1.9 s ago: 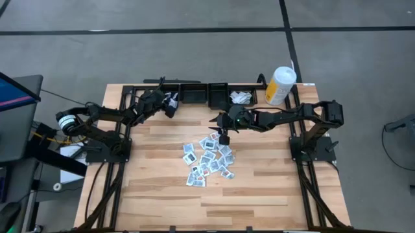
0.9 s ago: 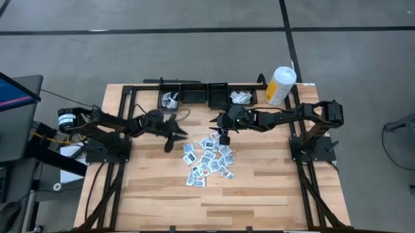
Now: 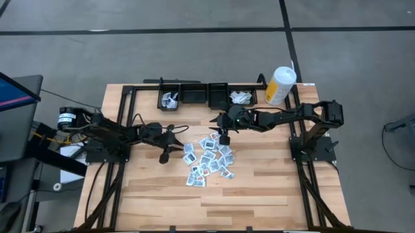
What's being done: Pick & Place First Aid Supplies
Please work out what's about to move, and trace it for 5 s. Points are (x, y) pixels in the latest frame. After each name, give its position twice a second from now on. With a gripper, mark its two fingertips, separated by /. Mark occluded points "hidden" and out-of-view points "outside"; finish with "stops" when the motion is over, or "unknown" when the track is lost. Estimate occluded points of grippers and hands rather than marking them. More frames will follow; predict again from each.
pale blue-white sachet: (188, 148) (188, 148) (188, 148) (189, 148) (189, 147) (189, 145) (190, 146) (193, 146) (191, 140) (187, 138) (187, 136)
robot's left gripper: (184, 146)/(183, 150) (184, 141)/(184, 146) (184, 140)/(184, 145) (186, 142)/(186, 147) (185, 143)/(186, 147) (186, 144)/(186, 144) (188, 143)/(188, 143) (193, 142)/(193, 143) (190, 137)/(190, 137) (186, 136)/(186, 136) (186, 133)/(186, 133)
robot's right gripper: (209, 128)/(209, 122) (209, 128)/(209, 122) (209, 128)/(209, 122) (209, 128)/(209, 122) (209, 128)/(209, 123) (209, 128)/(209, 123) (209, 128)/(209, 123) (209, 128)/(209, 123) (209, 130)/(209, 124) (207, 130)/(207, 125) (201, 136)/(201, 130)

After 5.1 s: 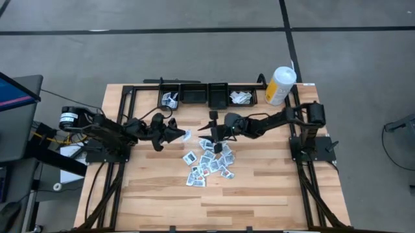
pale blue-white sachet: (187, 135) (185, 138) (181, 144) (174, 152) (172, 153) (174, 144) (177, 96) (165, 87) (169, 92) (171, 95) (171, 96)
robot's left gripper: (186, 132)/(186, 133) (184, 135)/(184, 135) (182, 142)/(182, 142) (174, 149)/(174, 149) (173, 149)/(173, 149) (175, 139)/(175, 139) (174, 96)/(174, 96) (162, 88)/(162, 89) (162, 89)/(164, 91) (172, 95)/(174, 98) (176, 117)/(177, 119)
robot's right gripper: (198, 136)/(198, 131) (193, 129)/(193, 124) (193, 129)/(193, 123) (194, 130)/(193, 124) (195, 131)/(194, 125) (197, 130)/(196, 124) (199, 130)/(198, 125) (199, 130)/(198, 125) (199, 131)/(198, 125) (205, 134)/(204, 128) (209, 128)/(209, 123)

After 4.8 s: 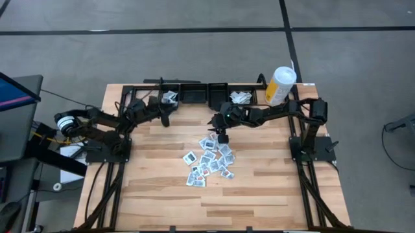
robot's left gripper: (175, 105)/(177, 107) (178, 130)/(179, 133) (180, 136)/(180, 140) stops
robot's right gripper: (208, 130)/(207, 124) (209, 128)/(209, 123) (214, 140)/(213, 135) (220, 143)/(219, 138) (228, 139)/(227, 134) (235, 150)/(234, 145) (229, 150)/(229, 144) (232, 163)/(230, 158) (231, 165)/(229, 159) (225, 166)/(223, 161) (227, 164)/(226, 159)

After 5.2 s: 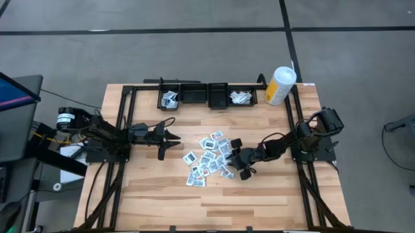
small white sachet: (228, 158) (229, 157) (223, 148) (218, 138) (217, 118) (209, 100) (195, 92) (193, 94) stops
robot's right gripper: (227, 164)/(226, 159) (227, 160)/(227, 160) (222, 151)/(222, 151) (218, 138)/(218, 138) (218, 124)/(218, 124) (208, 103)/(208, 103) (192, 91)/(192, 91) (188, 92)/(189, 90) (194, 93)/(196, 89) (206, 128)/(206, 123) (207, 141)/(206, 136)

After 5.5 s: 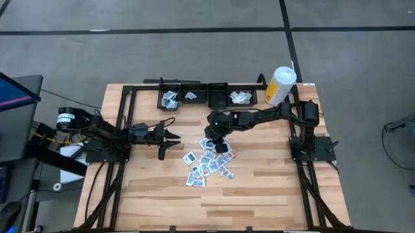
white sachet with dark label: (209, 144) (209, 144) (210, 144) (209, 143) (205, 139) (200, 134) (191, 98) (196, 85) (195, 84) (195, 82) (196, 93)
robot's right gripper: (207, 142)/(206, 137) (207, 144)/(206, 139) (207, 143)/(207, 139) (206, 140)/(206, 140) (198, 136)/(198, 136) (196, 129)/(196, 129) (192, 94)/(192, 94) (197, 79)/(197, 79) (196, 75)/(196, 75) (196, 75)/(196, 75) (195, 74)/(197, 72)

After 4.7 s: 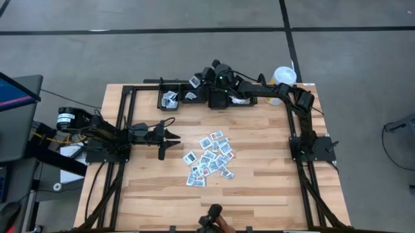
white sachet with dark label: (195, 82) (196, 97) stops
robot's left gripper: (181, 138)/(181, 142) (181, 138)/(181, 142) (181, 138)/(181, 142) (181, 138)/(181, 142) (181, 138)/(181, 142) (181, 138)/(181, 142) (181, 138)/(181, 142) (180, 141)/(180, 145) (181, 154)/(180, 158) (183, 154)/(182, 158) (186, 158)/(186, 162)
robot's right gripper: (196, 74)/(196, 74) (195, 74)/(197, 72) (195, 78)/(196, 76) (194, 123)/(194, 120) (193, 135)/(192, 132) (195, 150)/(193, 147) (196, 154)/(194, 151) (201, 155)/(199, 152) (196, 154)/(195, 151) (195, 151)/(195, 148) (195, 149)/(194, 146)

